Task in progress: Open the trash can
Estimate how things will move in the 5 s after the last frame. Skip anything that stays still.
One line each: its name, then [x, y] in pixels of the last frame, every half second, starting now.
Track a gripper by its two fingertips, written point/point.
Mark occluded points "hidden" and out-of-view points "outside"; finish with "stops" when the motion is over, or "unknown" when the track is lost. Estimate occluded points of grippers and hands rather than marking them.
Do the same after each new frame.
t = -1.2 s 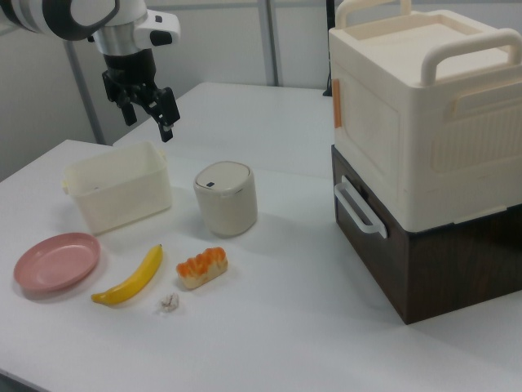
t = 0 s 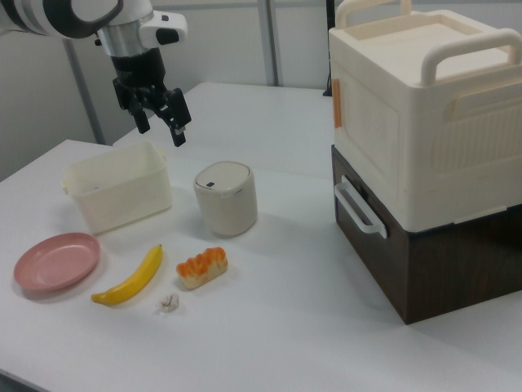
gripper: [180, 144]/[148, 132] [182, 148]/[150, 138] [182, 149]/[149, 140] [183, 149]/[149, 141] [183, 152]/[150, 144] [173, 163]/[156, 159] [190, 170]/[190, 170] [212, 167]/[212, 166] [213, 175]/[212, 175] [215, 183]/[214, 182] [217, 184]/[217, 184]

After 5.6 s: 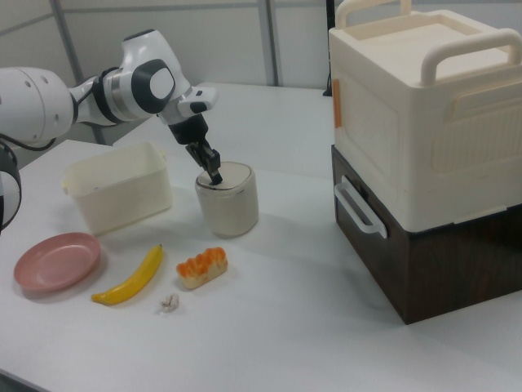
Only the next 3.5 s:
small cream trash can with hinged lid: [228, 199] [228, 191] stops
gripper: [220, 182]/[220, 182] [210, 137]/[210, 137] [185, 138]/[185, 137] [183, 146]/[174, 144] [180, 142]/[145, 136] [184, 142]/[145, 138] [184, 141]/[146, 137] [187, 140]/[149, 135]

